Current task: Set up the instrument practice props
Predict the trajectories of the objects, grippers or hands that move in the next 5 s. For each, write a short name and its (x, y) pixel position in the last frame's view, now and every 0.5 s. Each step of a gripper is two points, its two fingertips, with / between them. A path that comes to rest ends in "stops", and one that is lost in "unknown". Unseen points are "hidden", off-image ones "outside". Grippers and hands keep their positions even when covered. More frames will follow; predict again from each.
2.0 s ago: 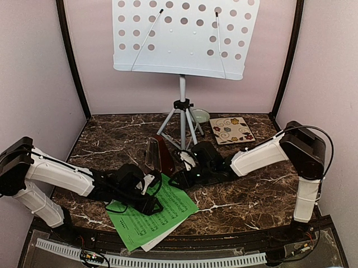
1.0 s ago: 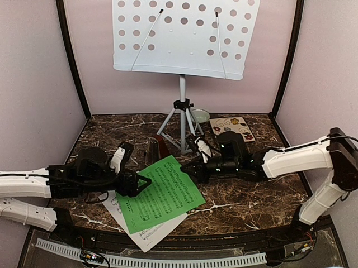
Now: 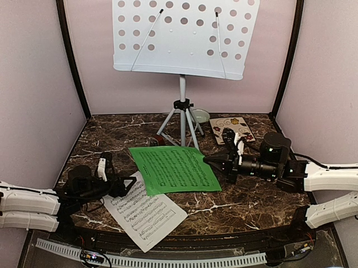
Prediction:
green sheet music: (174, 170) (173, 171) (171, 167) (167, 148) (170, 148) (171, 165) (176, 171) (185, 152) (193, 112) (215, 42) (213, 35)
robot's left gripper: (124, 176)/(136, 179) (129, 166)/(139, 173) (135, 161)/(139, 168) (136, 142)/(136, 142) (147, 134)/(147, 134) (159, 160)/(159, 160) (160, 158)/(160, 159) (134, 132)/(139, 147) (135, 103)/(143, 113) (125, 34)/(140, 37) (141, 38)/(153, 42)
robot's right gripper: (204, 159)/(204, 159) (204, 162)/(204, 162) (210, 159)/(210, 159) (215, 153)/(226, 139) (214, 119)/(230, 101) (188, 150)/(196, 124) (177, 162)/(178, 159) (200, 139)/(200, 139) (217, 93)/(217, 93) (240, 23)/(240, 23) (234, 11)/(234, 11)

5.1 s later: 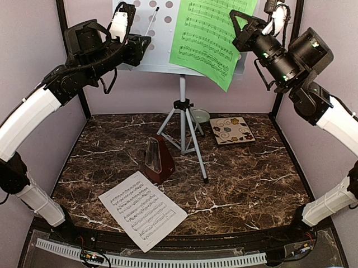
green sheet music: (213, 32) (205, 31) (185, 29) (163, 27) (155, 27) (154, 26) (150, 26) (150, 26) (150, 26) stops
robot's left gripper: (140, 37)/(149, 39) (143, 37)/(144, 37) (145, 38)/(146, 38) (146, 38)/(147, 38) (147, 38)/(148, 38) (147, 38)/(148, 38) (147, 38)/(148, 39) (147, 38)/(149, 39) (141, 38)/(153, 43) (117, 38)/(133, 43) (115, 77)/(133, 80)
robot's right gripper: (232, 12)/(232, 12) (227, 12)/(227, 12) (205, 6)/(205, 6) (184, 4)/(184, 4) (178, 5)/(178, 5) (173, 8)/(173, 8) (172, 6)/(172, 6) (168, 8)/(168, 8) (168, 8)/(168, 8) (165, 10)/(174, 6) (176, 6)/(198, 0)

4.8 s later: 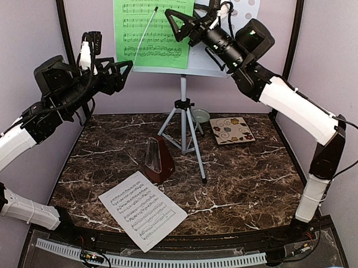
white sheet music: (143, 210) (143, 210) (143, 210) (143, 210) (144, 211) (144, 211) (145, 211) (146, 212) (136, 204) (125, 169) (119, 163)
robot's left gripper: (114, 59)/(132, 63) (114, 118)/(130, 119) (106, 167)/(120, 162) (95, 192)/(106, 182) (98, 194)/(107, 185) (103, 194)/(109, 188) (105, 194)/(110, 189) (107, 193)/(108, 193) (106, 175)/(106, 175) (105, 137)/(105, 137) (94, 122)/(94, 122)
robot's right gripper: (168, 12)/(188, 5) (189, 13)/(211, 9) (191, 101)/(205, 90) (170, 167)/(182, 153) (166, 190)/(175, 179) (164, 197)/(170, 191) (164, 200)/(169, 194) (163, 201)/(168, 195) (159, 192)/(167, 182) (164, 156)/(174, 141) (170, 150)/(177, 132)

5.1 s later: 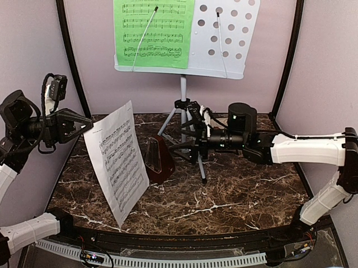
white sheet music: (117, 162) (127, 161) (126, 166) (135, 166) (148, 132) (154, 133) (165, 112) (176, 87) (181, 82) (184, 64) (174, 37)
robot's left gripper: (93, 123)/(93, 123) (91, 122)/(91, 123) (95, 122)/(94, 122) (103, 116)/(101, 118) (113, 119)/(110, 128) (126, 121)/(126, 130) (133, 103)/(133, 103) (155, 66)/(155, 71) (157, 65)/(158, 68) (164, 44)/(164, 44) (147, 6)/(147, 6)
robot's right gripper: (170, 150)/(176, 130) (164, 152)/(164, 135) (157, 141)/(155, 133) (157, 137)/(157, 137) (174, 117)/(174, 117) (178, 119)/(178, 119) (193, 94)/(193, 94) (203, 71)/(203, 71) (210, 68)/(210, 68) (215, 63)/(224, 55) (230, 38)/(243, 36)

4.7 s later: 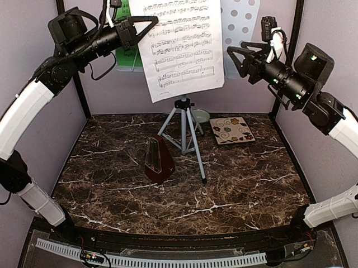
white sheet music: (180, 44) (168, 31) (166, 27) (168, 26) (177, 25) (188, 26) (194, 27) stops
robot's left gripper: (156, 20)/(157, 20) (141, 1)/(141, 1) outside (144, 0)/(144, 0) outside outside (174, 0)/(179, 3) (163, 9)/(173, 14) (165, 20)/(172, 23) (165, 19)/(170, 21) (168, 18)/(170, 19)
robot's right gripper: (229, 49)/(242, 44) (222, 34)/(235, 32) (214, 32)/(221, 32) (218, 31)/(218, 31) (217, 31)/(217, 31) (215, 31)/(215, 31) (210, 33)/(215, 32) (220, 29)/(230, 28) (234, 23)/(244, 22) (222, 22)/(232, 21) (223, 16)/(233, 14)

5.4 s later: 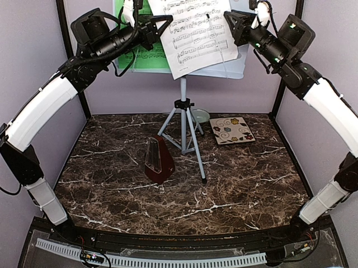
white sheet music: (194, 27) (195, 25) (196, 23) (197, 25) (197, 25) (197, 23) (197, 23) (197, 23) (200, 23) (206, 25) (211, 27)
robot's left gripper: (170, 18)/(172, 18) (169, 18)/(175, 20) (168, 28)/(175, 30) (169, 30)/(171, 31) (169, 26)/(170, 27) (170, 24)/(171, 25) (171, 24)/(171, 24) (171, 24)/(172, 24) (172, 24)/(173, 24) (175, 23)/(176, 23) (176, 25)/(179, 26)
robot's right gripper: (224, 14)/(230, 13) (231, 15)/(231, 15) (234, 18)/(234, 18) (236, 19)/(236, 19) (233, 18)/(239, 17) (228, 15)/(233, 14) (226, 16)/(229, 15) (225, 18)/(227, 17) (229, 20)/(229, 20) (237, 24)/(237, 24) (244, 25)/(244, 25)

